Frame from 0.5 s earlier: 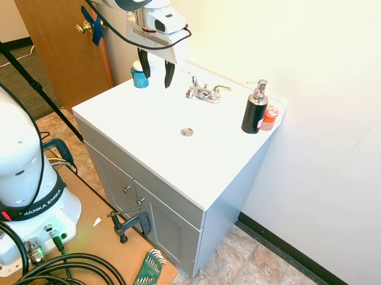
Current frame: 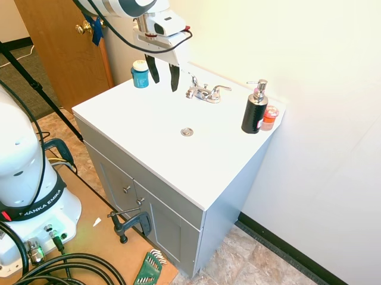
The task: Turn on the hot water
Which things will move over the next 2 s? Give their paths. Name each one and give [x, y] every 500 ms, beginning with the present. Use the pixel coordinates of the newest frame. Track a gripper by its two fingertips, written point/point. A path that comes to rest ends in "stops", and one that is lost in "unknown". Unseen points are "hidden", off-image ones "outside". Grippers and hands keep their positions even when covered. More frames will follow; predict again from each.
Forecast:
gripper: [175, 88]/[159, 80] [189, 75]/[178, 71] [195, 68]/[186, 64] [198, 67]/[189, 63] [198, 75]/[189, 72]

